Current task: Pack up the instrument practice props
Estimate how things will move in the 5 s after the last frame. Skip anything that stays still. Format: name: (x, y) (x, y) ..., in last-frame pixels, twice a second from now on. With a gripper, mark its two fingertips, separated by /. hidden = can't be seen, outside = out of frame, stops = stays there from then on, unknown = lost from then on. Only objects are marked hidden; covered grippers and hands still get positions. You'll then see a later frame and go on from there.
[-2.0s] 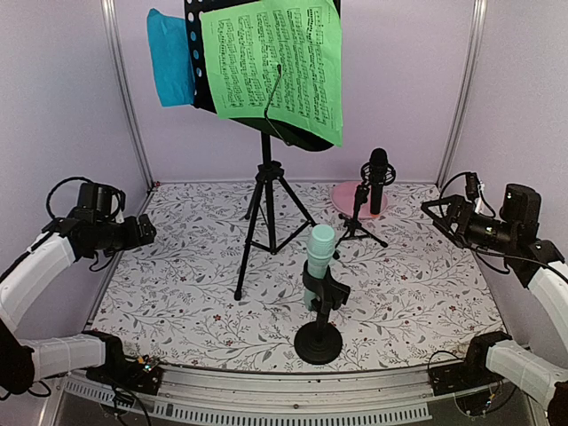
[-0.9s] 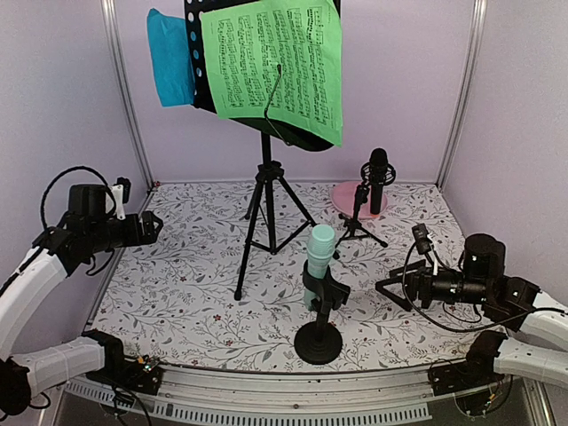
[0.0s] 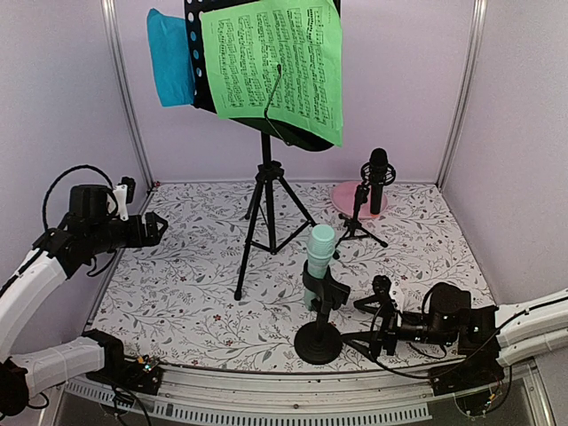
mint green microphone: (318, 264) (318, 264) (318, 264) (321, 264) (328, 263) (329, 263) (329, 263) (329, 263) (330, 259) (330, 253) (331, 234)
robot's left gripper: (138, 227)/(168, 225) (141, 227)/(170, 227) (152, 227)/(178, 228) (213, 228)/(226, 242) (265, 223)/(274, 250) (310, 213)/(323, 245) (324, 231)/(336, 262) (328, 239)/(336, 266) (333, 246)/(338, 263) (332, 243)/(337, 260) (334, 218)/(340, 234)
robot's right gripper: (341, 337)/(355, 305) (331, 338)/(343, 314) (322, 343)/(332, 320) (315, 340)/(325, 318) (315, 332)/(325, 311) (317, 331)/(327, 311) (316, 326)/(323, 311) (316, 326)/(321, 314) (313, 323)/(318, 311) (311, 318)/(315, 310) (311, 317)/(314, 309)

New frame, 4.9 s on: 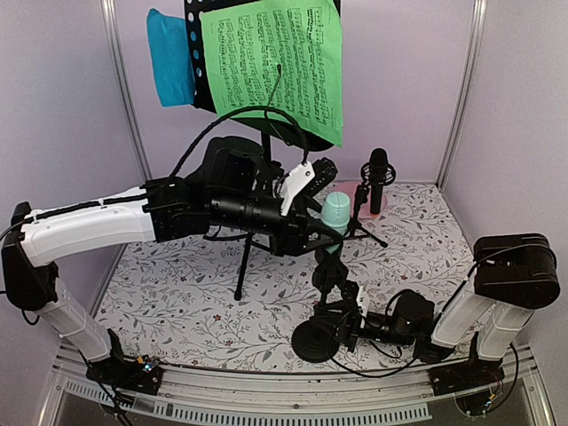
mint green microphone: (331, 235) (328, 227) (337, 241) (329, 240) (321, 234) (323, 233) (324, 229) (315, 201) (264, 155) (197, 183) (184, 224)
black round-base microphone stand: (323, 309) (322, 305) (330, 312) (328, 309) (326, 302) (332, 302) stops
robot's left gripper: (335, 222)/(340, 238) (331, 213)/(338, 229) (332, 224)/(346, 238) (324, 223)/(343, 231) (316, 220)/(336, 227) (315, 219)/(335, 225) (319, 217)/(338, 225) (313, 186)/(334, 193) (255, 131)/(277, 136) (186, 168)/(205, 172) (176, 206)/(192, 207)
robot's right gripper: (311, 317)/(314, 309) (310, 320)/(314, 309) (320, 297)/(338, 264) (331, 272)/(354, 250) (335, 269)/(349, 257) (339, 272)/(352, 257) (344, 276)/(356, 259) (341, 280)/(353, 262) (339, 285)/(351, 267) (339, 288)/(351, 270) (342, 291)/(361, 265)

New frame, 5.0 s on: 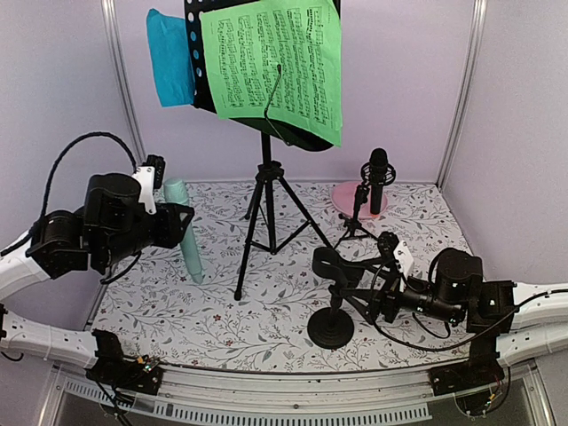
mint green microphone: (184, 228) (192, 258) (181, 274) (172, 285) (169, 289) stops
robot's left gripper: (176, 211)/(192, 212) (187, 238)/(201, 237) (180, 258)/(192, 255) (166, 270)/(179, 267) (160, 275)/(184, 270) (182, 237)/(206, 240) (264, 287)/(274, 319) (319, 305)/(330, 337) (334, 294)/(346, 314) (339, 294)/(345, 303) (336, 292)/(340, 299)
robot's right gripper: (341, 291)/(363, 264) (346, 279)/(369, 253) (382, 242)/(407, 237) (386, 221)/(416, 225) (391, 233)/(420, 235) (394, 247)/(423, 246) (403, 239)/(431, 241) stops

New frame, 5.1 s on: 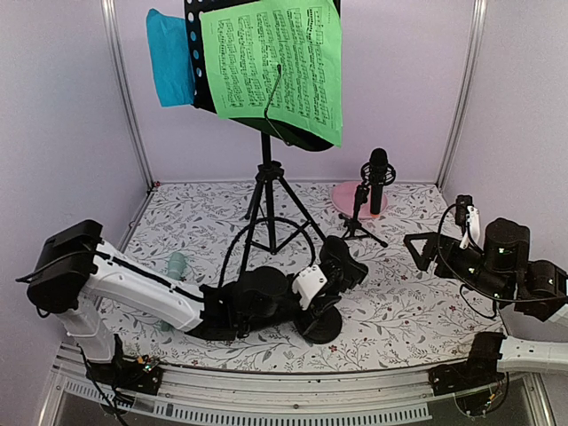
black round-base microphone stand: (331, 291) (267, 234) (202, 213) (153, 214) (136, 225) (132, 231) (132, 241) stops
robot's left gripper: (333, 288)/(337, 295) (268, 229)/(274, 235) (201, 203)/(208, 207) (149, 207)/(156, 207) (132, 219)/(138, 218) (129, 226)/(135, 225) (127, 235)/(134, 234) (117, 229)/(131, 226) (104, 241)/(132, 228) (95, 230)/(121, 209) (113, 238)/(142, 225)
robot's right gripper: (405, 238)/(431, 244) (395, 236)/(423, 241) (387, 237)/(415, 241) (392, 237)/(419, 242) (398, 240)/(424, 246) (401, 240)/(428, 246) (401, 241)/(429, 245) (400, 245)/(428, 248) (388, 248)/(416, 250) (370, 207)/(401, 216) (355, 169)/(384, 193)

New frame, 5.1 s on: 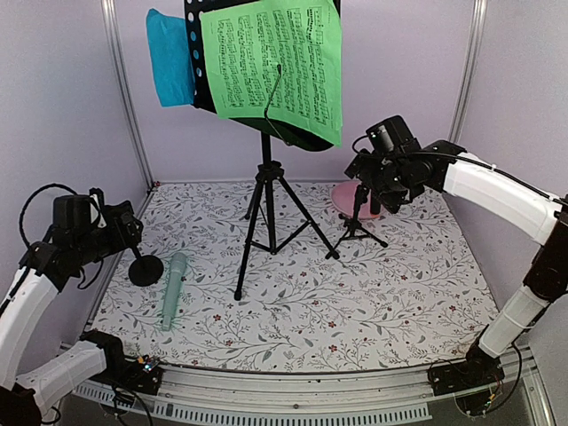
black microphone with orange end: (377, 180) (376, 180) (376, 180) (377, 182) (383, 190) (363, 213) (317, 253) (289, 281) (290, 290) (290, 296) (290, 296)
small black tripod with shock mount: (362, 211) (362, 211) (362, 212) (366, 218) (377, 230) (369, 255) (334, 293) (312, 317) (314, 319) stops
robot's left gripper: (113, 239)/(142, 225) (110, 237)/(139, 224) (107, 236)/(136, 222) (107, 236)/(136, 222) (107, 236)/(136, 222) (110, 235)/(139, 223) (114, 235)/(143, 224) (114, 235)/(143, 224) (113, 235)/(143, 224) (114, 231)/(144, 222) (184, 207)/(194, 225)
robot's right gripper: (352, 172)/(381, 198) (357, 194)/(381, 212) (358, 185)/(370, 192) (363, 190)/(374, 194) (383, 205)/(394, 207) (377, 231)/(386, 230) (332, 277)/(336, 270) (310, 302)/(315, 294) (312, 306)/(320, 291) (324, 319)/(337, 290) (321, 322)/(328, 298)

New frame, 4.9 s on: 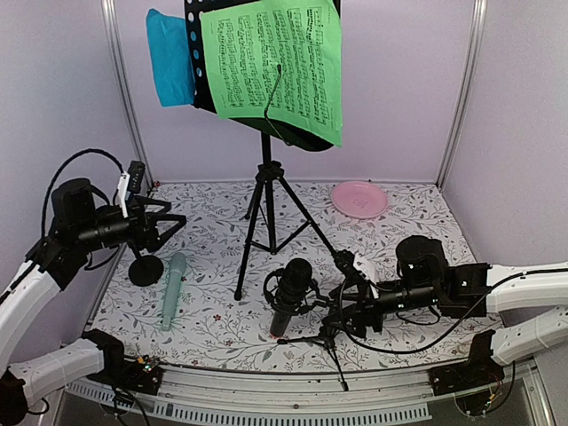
black microphone with orange end: (290, 296) (290, 296) (289, 296) (286, 297) (286, 300) (294, 277) (294, 246) (268, 192) (205, 213) (206, 261) (202, 289)
small black tripod with shock mount: (314, 321) (314, 321) (314, 321) (313, 322) (311, 323) (311, 320) (311, 319) (312, 319) (317, 314) (328, 299) (337, 292)
robot's left gripper: (172, 207)/(186, 220) (254, 220)/(248, 250) (287, 252)/(281, 281) (299, 260)/(290, 282) (301, 268)/(296, 281) (311, 235)/(307, 248) (310, 204)/(307, 218) (246, 109)/(244, 124) (192, 172)/(198, 183) (198, 216)/(207, 220) (199, 247)/(209, 247)
robot's right gripper: (323, 323)/(330, 297) (317, 318)/(320, 306) (315, 317)/(318, 305) (314, 316)/(317, 304) (315, 320)/(318, 308) (315, 317)/(319, 306) (315, 317)/(319, 305) (317, 317)/(321, 305) (322, 312)/(326, 301) (331, 294)/(339, 284) (340, 296)/(359, 276)

